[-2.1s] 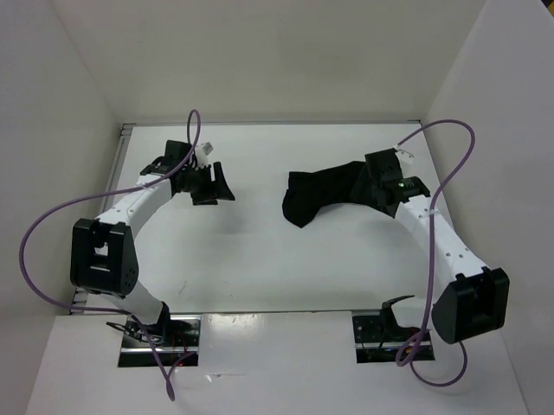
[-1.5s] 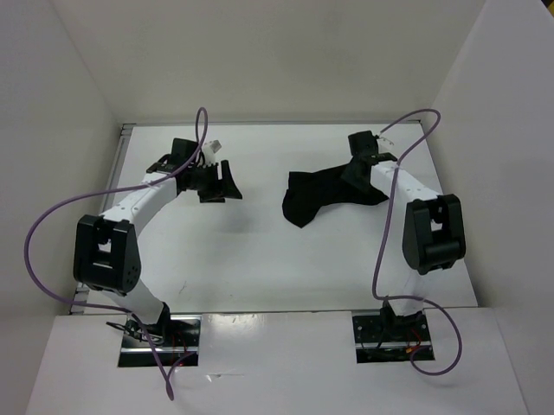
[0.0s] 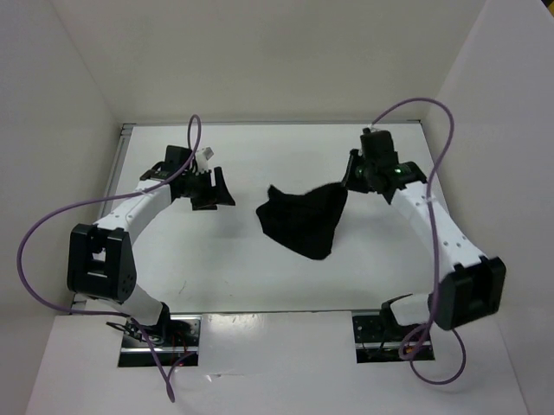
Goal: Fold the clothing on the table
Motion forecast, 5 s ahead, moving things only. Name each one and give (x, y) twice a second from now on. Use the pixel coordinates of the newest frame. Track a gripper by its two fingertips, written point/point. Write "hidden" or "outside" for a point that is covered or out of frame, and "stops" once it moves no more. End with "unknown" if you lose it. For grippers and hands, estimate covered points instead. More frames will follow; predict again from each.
black garment: (303, 219) (308, 220) (308, 220) (307, 221) (304, 224) (289, 233) (280, 239) stops
robot's left gripper: (218, 207)/(234, 203) (236, 206)/(236, 206) (268, 191)/(280, 194) (280, 183)/(291, 186) (293, 204)/(293, 204) (267, 223)/(267, 223) stops
robot's right gripper: (343, 184)/(347, 185) (347, 189)/(357, 191) (335, 193)/(345, 195) (337, 196)/(346, 197) (339, 198)/(349, 199) (336, 208)/(346, 209) (311, 214)/(320, 216) (305, 208)/(311, 209) (305, 197)/(312, 199) (304, 213)/(309, 214) (324, 212)/(324, 212)

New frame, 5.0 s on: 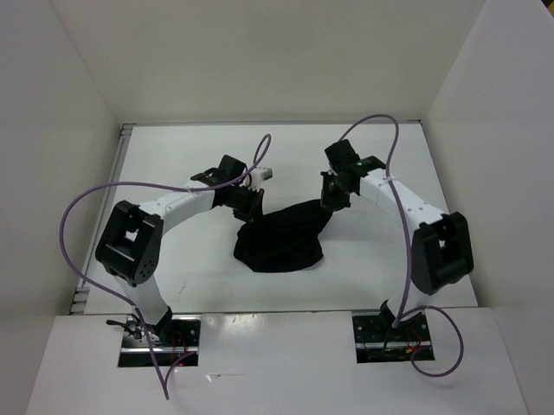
black garment: (281, 239) (280, 239) (305, 201) (303, 212) (300, 224) (297, 236) stops
robot's left gripper: (265, 225)/(265, 225) (260, 219)/(260, 219) (251, 135)/(268, 134) (267, 182)/(273, 181) (278, 204)/(280, 204) (266, 224)/(267, 223) (258, 166)/(273, 168) (260, 179)/(270, 183) (268, 188)/(274, 190) (277, 197)/(282, 198) (279, 201)/(279, 201)
robot's right gripper: (322, 212)/(322, 212) (327, 220)/(327, 220) (318, 145)/(322, 148) (330, 165)/(330, 165) (325, 200)/(325, 200) (318, 252)/(318, 252) (323, 192)/(331, 194) (334, 197)/(342, 199) (339, 199)/(347, 202) (345, 200)/(353, 202) (362, 209)/(370, 214)

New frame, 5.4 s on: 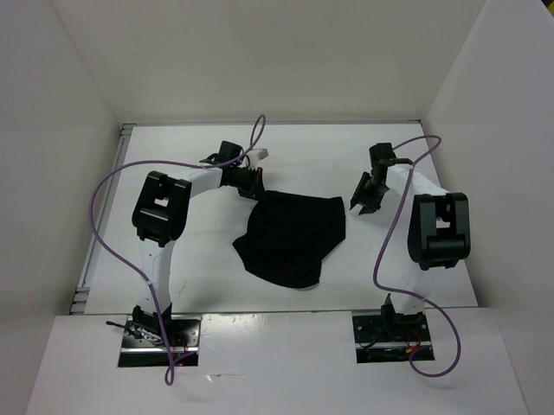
black garment: (291, 236) (291, 236) (292, 231) (293, 217) (303, 104) (295, 201) (296, 219) (297, 224) (298, 222) stops
robot's left gripper: (269, 201)/(269, 201) (268, 202)/(268, 202) (262, 196)/(262, 196) (258, 182)/(258, 182) (259, 79)/(259, 79) (252, 221)/(252, 221) (257, 204)/(257, 204) (262, 199)/(262, 199) (260, 202)/(260, 202) (261, 196)/(263, 195) (250, 177)/(259, 174)
robot's right gripper: (352, 209)/(358, 212) (341, 208)/(347, 211) (339, 206)/(339, 206) (343, 185)/(343, 185) (357, 100)/(357, 100) (339, 212)/(339, 212) (344, 225)/(344, 225) (345, 223)/(345, 223) (343, 216)/(343, 216) (341, 213)/(341, 213) (351, 194)/(364, 199)

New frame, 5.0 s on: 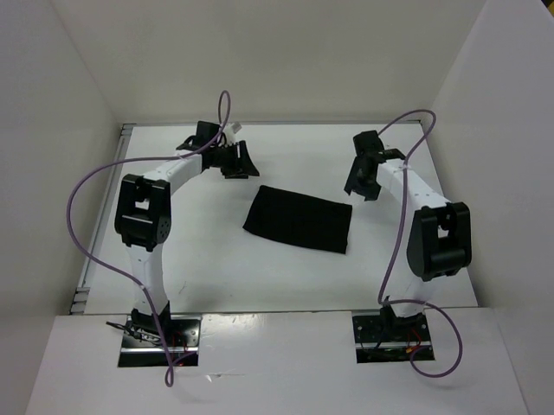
black garment: (299, 220) (299, 220) (299, 220) (298, 219) (299, 218) (299, 217) (293, 215) (285, 212) (282, 210) (278, 209) (273, 210)
robot's left gripper: (250, 177)/(259, 174) (283, 199)/(283, 199) (285, 199)/(285, 199) (288, 198)/(288, 198) (296, 221)/(296, 221) (296, 243)/(296, 243) (301, 248)/(301, 248) (298, 230)/(298, 230) (252, 196)/(252, 196) (249, 213)/(249, 213) (252, 214)/(252, 214)
robot's right gripper: (351, 194)/(364, 199) (343, 221)/(357, 227) (343, 232)/(348, 235) (342, 232)/(342, 232) (344, 228)/(344, 228) (343, 221)/(343, 221) (335, 205)/(335, 205) (310, 200)/(310, 200) (310, 193)/(310, 193) (292, 194)/(292, 194) (265, 199)/(265, 199)

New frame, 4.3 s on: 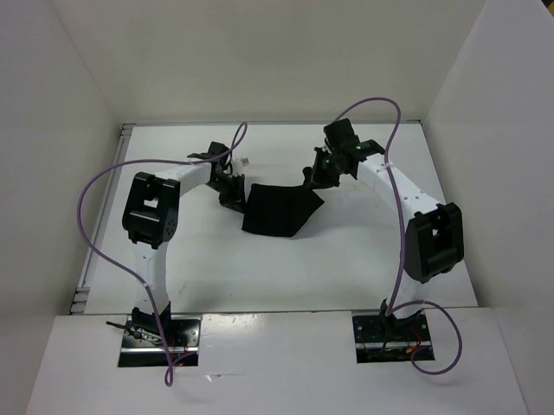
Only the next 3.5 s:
black garment: (280, 208) (275, 210) (271, 209) stops
robot's left gripper: (247, 212)/(247, 212) (251, 213)/(251, 213) (252, 214)/(252, 214) (252, 214)/(252, 214) (224, 185)/(224, 185) (264, 202)/(264, 202) (252, 230)/(252, 230) (243, 185)/(253, 186)
robot's right gripper: (307, 187)/(307, 187) (275, 198)/(275, 198) (258, 201)/(258, 201) (247, 208)/(254, 208) (248, 174)/(248, 174) (277, 191)/(277, 191) (294, 189)/(294, 189) (313, 172)/(325, 177)

